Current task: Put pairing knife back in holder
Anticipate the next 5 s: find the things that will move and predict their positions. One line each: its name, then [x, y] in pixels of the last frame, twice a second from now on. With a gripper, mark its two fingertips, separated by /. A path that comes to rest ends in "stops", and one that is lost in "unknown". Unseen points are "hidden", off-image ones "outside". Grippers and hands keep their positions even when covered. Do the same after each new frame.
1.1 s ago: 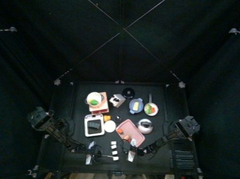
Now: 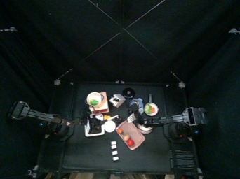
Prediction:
paring knife: [110, 119] [111, 110] [112, 108] [111, 107] [109, 105] [106, 102] [106, 103] [107, 105] [109, 107] [110, 108] [110, 108]
left gripper: [107, 121]/[106, 119] [108, 112]/[107, 110] [109, 111]/[108, 108] [108, 110]/[107, 107] [107, 108]/[106, 106] [104, 105]/[103, 103] [104, 105]/[103, 103] [105, 108]/[104, 105] [106, 110]/[105, 108] [108, 110]/[106, 108] [109, 110]/[107, 108]
right gripper: [126, 120]/[134, 110] [128, 110]/[138, 101] [129, 104]/[138, 95] [129, 103]/[139, 94] [129, 103]/[139, 94] [129, 103]/[138, 94] [125, 101]/[134, 93] [122, 100]/[131, 93] [120, 101]/[129, 93] [119, 101]/[128, 94] [119, 102]/[127, 94]

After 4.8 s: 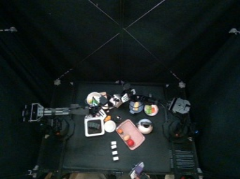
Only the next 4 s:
paring knife: [111, 108] [110, 107] [110, 106] [112, 106] [113, 104] [114, 103] [115, 102] stops
left gripper: [109, 111]/[107, 109] [108, 109]/[107, 107] [109, 108]/[107, 107] [110, 108]/[109, 106] [112, 106]/[110, 104] [114, 105]/[112, 103] [115, 104]/[114, 102] stops

